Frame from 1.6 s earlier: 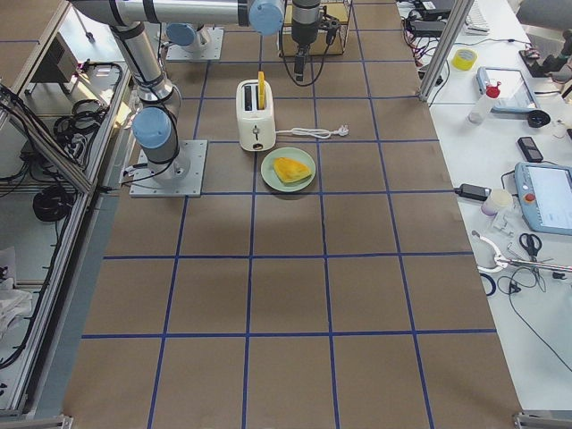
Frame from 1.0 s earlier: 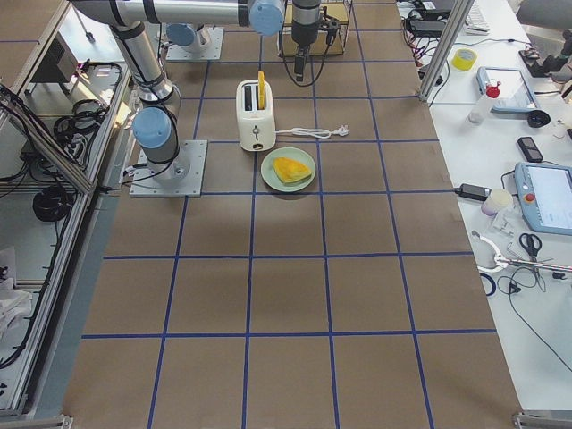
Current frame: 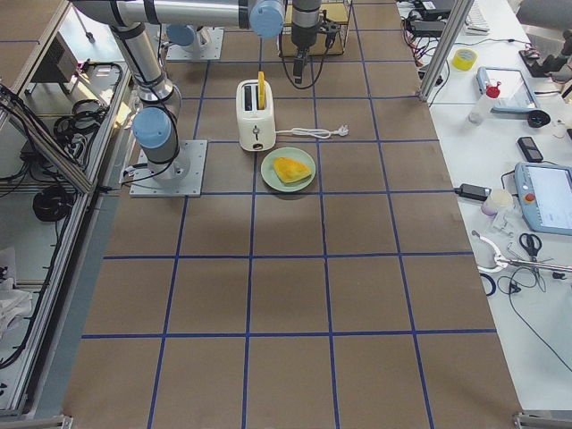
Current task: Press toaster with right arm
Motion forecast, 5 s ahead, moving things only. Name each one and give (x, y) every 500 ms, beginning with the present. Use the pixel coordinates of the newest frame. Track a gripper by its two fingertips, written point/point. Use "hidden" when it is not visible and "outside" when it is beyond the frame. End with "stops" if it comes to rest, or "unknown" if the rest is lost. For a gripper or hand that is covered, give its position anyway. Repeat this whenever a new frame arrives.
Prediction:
robot's right gripper: (304, 67)/(298, 83) (305, 67)/(300, 84) (307, 70)/(303, 87) (308, 77)/(305, 91) (305, 97)/(305, 99) (292, 118)/(292, 118) (279, 125)/(279, 125) (266, 118)/(266, 118) (256, 120)/(256, 121) (251, 124)/(251, 124) (247, 129)/(247, 129)

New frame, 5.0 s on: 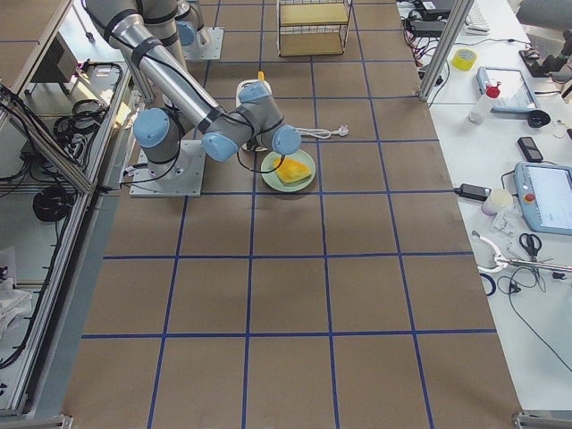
robot's right gripper: (247, 129)/(247, 129) (246, 130)/(246, 130) (248, 135)/(248, 135) (248, 133)/(248, 133) (249, 132)/(249, 132) (250, 132)/(250, 132) (251, 130)/(251, 131) (253, 133)/(253, 133) (254, 137)/(254, 137) stops

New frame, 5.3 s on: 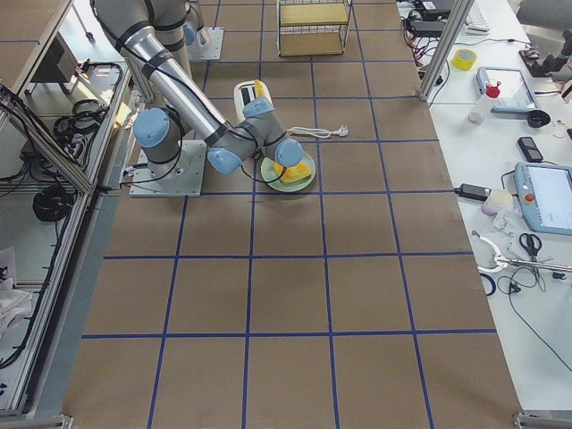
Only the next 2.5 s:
robot's right gripper: (255, 138)/(255, 138) (260, 132)/(259, 135) (280, 126)/(271, 144) (311, 105)/(301, 126) (318, 68)/(312, 86) (308, 61)/(303, 78)

